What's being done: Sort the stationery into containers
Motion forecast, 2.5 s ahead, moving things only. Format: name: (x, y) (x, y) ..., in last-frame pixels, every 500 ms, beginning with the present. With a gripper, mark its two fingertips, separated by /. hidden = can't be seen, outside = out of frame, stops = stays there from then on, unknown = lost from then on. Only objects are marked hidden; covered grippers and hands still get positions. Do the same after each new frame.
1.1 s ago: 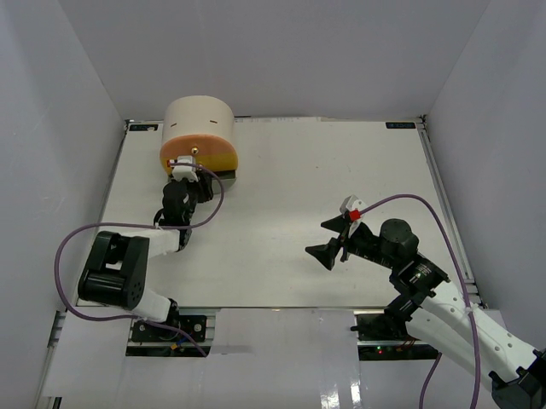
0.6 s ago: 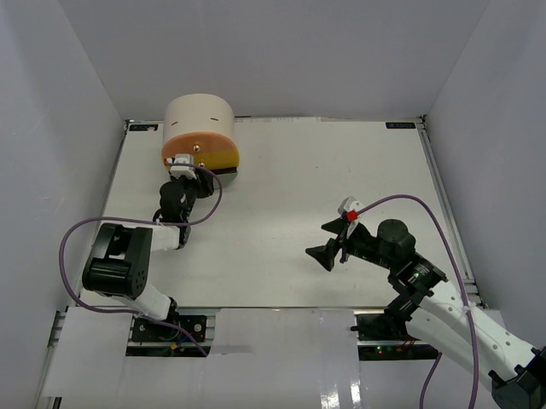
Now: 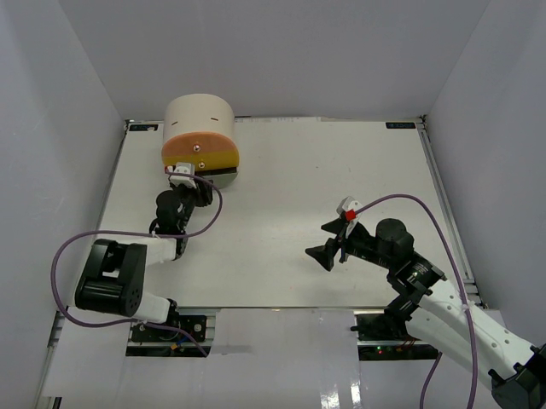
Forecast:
robot's left gripper: (197, 178)/(211, 180) (200, 179)/(213, 180) (201, 177)/(213, 178) (199, 173)/(211, 172) (188, 172)/(206, 170) (152, 171)/(183, 169)
robot's right gripper: (305, 249)/(320, 227) (305, 249)/(320, 227) (305, 249)/(320, 227) (306, 248)/(321, 226) (312, 243)/(330, 222) (357, 210)/(387, 199)

